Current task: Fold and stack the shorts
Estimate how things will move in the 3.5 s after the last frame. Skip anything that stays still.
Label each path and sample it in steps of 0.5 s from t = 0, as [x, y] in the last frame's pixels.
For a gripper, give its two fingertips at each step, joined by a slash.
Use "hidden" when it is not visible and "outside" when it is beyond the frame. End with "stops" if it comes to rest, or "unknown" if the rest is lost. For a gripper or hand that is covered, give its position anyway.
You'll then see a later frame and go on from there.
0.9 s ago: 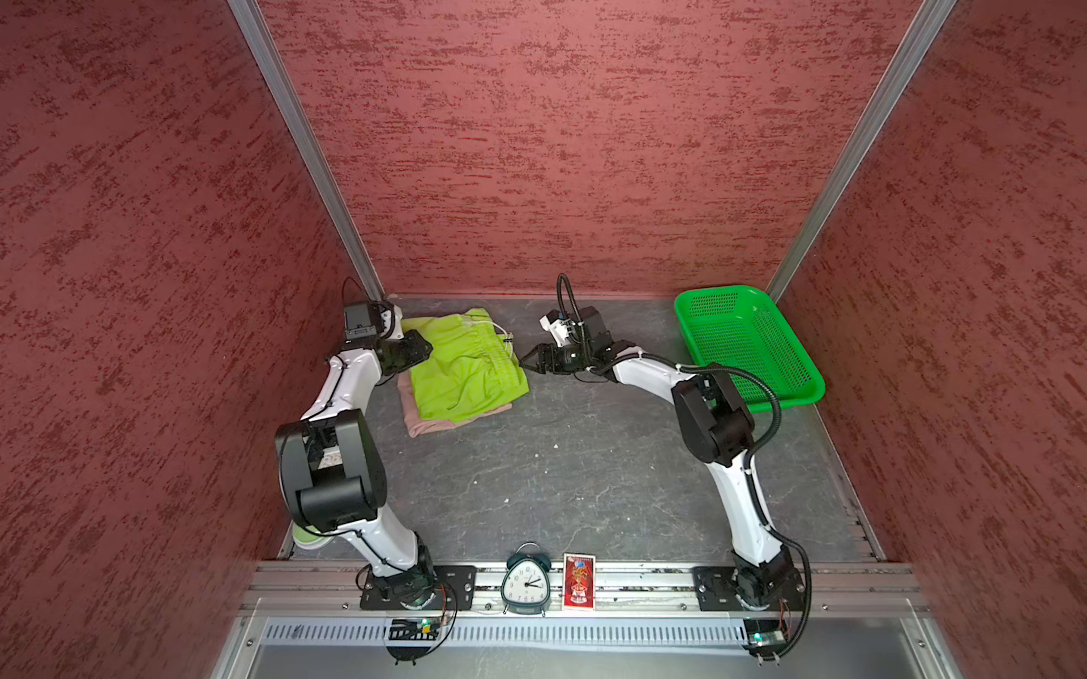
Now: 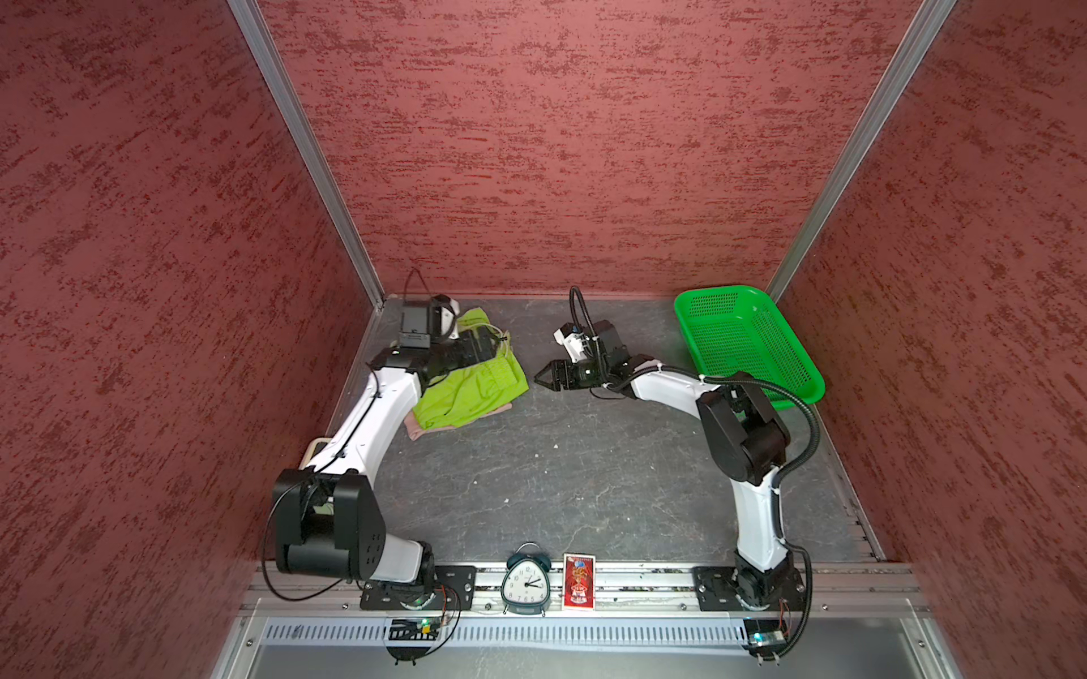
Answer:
lime green shorts: [464, 370] [453, 365] [434, 352] [427, 344] stops
pink shorts: [453, 380] [448, 372] [434, 354] [427, 348] stops
robot's left gripper: [462, 354]/[497, 341] [446, 398]/[478, 379] [404, 374]/[435, 354] [380, 353]/[416, 336] [407, 385]/[450, 376] [419, 397]/[460, 390] [417, 378]/[457, 373] [428, 381]/[466, 379]
robot's right gripper: [537, 377]/[555, 376] [554, 389]/[573, 387] [559, 388]/[578, 387] [591, 355]/[618, 354] [679, 382]/[719, 386] [701, 390]/[744, 397] [710, 377]/[752, 384] [708, 376]/[749, 382]

